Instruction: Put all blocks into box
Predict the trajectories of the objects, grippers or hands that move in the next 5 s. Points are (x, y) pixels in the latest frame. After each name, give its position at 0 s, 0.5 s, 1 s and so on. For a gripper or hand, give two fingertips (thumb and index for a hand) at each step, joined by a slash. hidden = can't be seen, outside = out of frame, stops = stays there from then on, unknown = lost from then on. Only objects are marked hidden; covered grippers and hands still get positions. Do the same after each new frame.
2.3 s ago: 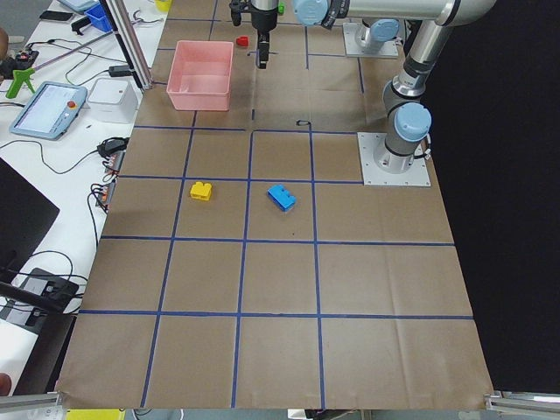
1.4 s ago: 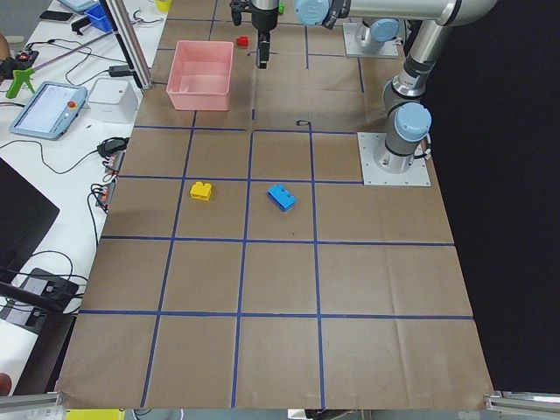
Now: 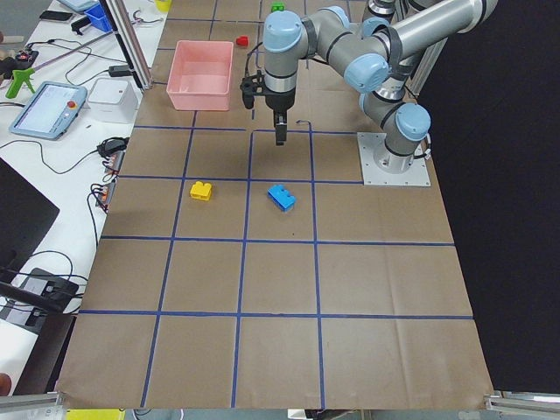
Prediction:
blue block: (281, 197) (281, 197) (281, 197) (281, 197) (281, 197) (281, 197) (281, 197) (281, 197) (281, 197) (277, 189) (270, 176)
robot's left gripper: (280, 144)/(278, 122) (291, 164)/(295, 140) (284, 162)/(304, 144) (281, 167)/(305, 154) (274, 181)/(297, 170) (265, 192)/(287, 182) (266, 198)/(286, 187) (267, 200)/(287, 189) (269, 200)/(287, 189) (271, 200)/(284, 192) (262, 200)/(274, 191)
robot's right gripper: outside outside outside (282, 0)/outside (281, 8)/outside (282, 13)/(282, 4) (282, 15)/(282, 6) (281, 14)/(282, 8) (278, 2)/outside outside (236, 16)/(234, 11)

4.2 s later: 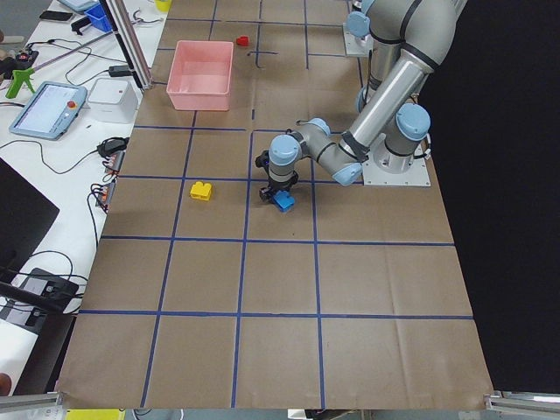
blue block: (281, 197) (274, 184) (267, 172) (261, 159) (244, 135) (226, 110) (212, 82) (200, 55) (203, 74) (206, 94) hidden
green block: hidden hidden hidden (200, 45) hidden hidden hidden (213, 82) stops
robot's left gripper: (270, 200)/(286, 190) (270, 200)/(282, 192) (257, 196)/(269, 186) (249, 168)/(258, 154) (241, 144)/(247, 129) (221, 120)/(224, 106) (192, 83)/(194, 70) (194, 63)/(196, 52) (199, 76)/(201, 66) (201, 83)/(203, 69) (195, 66)/(198, 50)
robot's right gripper: outside outside (225, 31)/(223, 27) (208, 54)/(206, 51) (206, 52)/(203, 47) (217, 37)/(213, 31) (239, 14)/(237, 4) (242, 30)/(242, 20) (241, 43)/(241, 33) (245, 49)/(245, 39) (247, 47)/(247, 42)

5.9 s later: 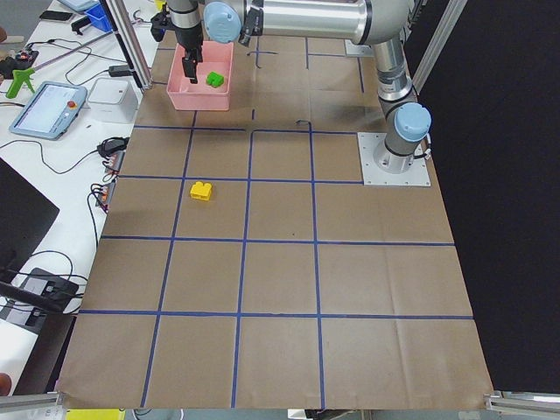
yellow block: (201, 191) (201, 191) (201, 191) (201, 191) (201, 191) (201, 190) (200, 189) (190, 176) (187, 138) (188, 91) (192, 63)
red block: hidden hidden (190, 47) (191, 59) (192, 69) (192, 69) (192, 69) (192, 69) hidden hidden (192, 69)
human hand: (2, 40)/(6, 36) outside outside outside outside outside outside outside outside (33, 40)/(43, 37) (34, 40)/(44, 37)
robot's left gripper: (195, 83)/(200, 63) (197, 123)/(205, 102) (191, 168)/(199, 146) (189, 191)/(198, 170) (194, 200)/(203, 180) (202, 199)/(210, 179) (202, 197)/(208, 184) (190, 188)/(197, 174) (187, 148)/(194, 134) (188, 99)/(192, 86) (197, 62)/(198, 51)
robot's right gripper: (237, 21)/(237, 17) (208, 35)/(207, 31) (195, 56)/(194, 53) (198, 57)/(197, 49) (215, 35)/(215, 26) (255, 3)/outside outside outside outside outside outside

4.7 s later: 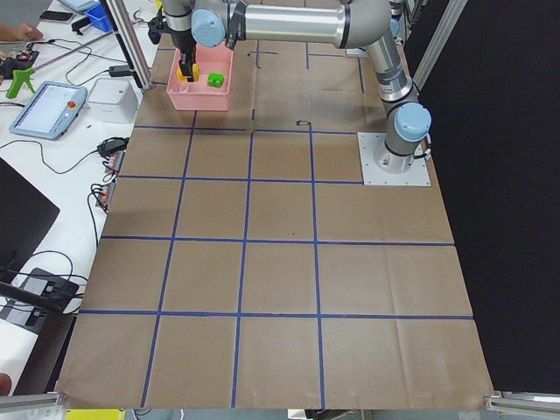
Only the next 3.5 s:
yellow block: (188, 73) (194, 57) (195, 73) (194, 79) (192, 83) (191, 88) stops
human hand: (33, 40)/(43, 37) (35, 40)/(45, 37) (8, 55)/(15, 52) outside outside outside outside (6, 55)/(13, 51)
robot's left gripper: (192, 81)/(194, 69) (199, 64)/(199, 53) (199, 81)/(199, 71) (199, 80)/(200, 65) (208, 63)/(210, 46) (246, 69)/(248, 51) (264, 71)/(266, 53) (264, 65)/(265, 47)

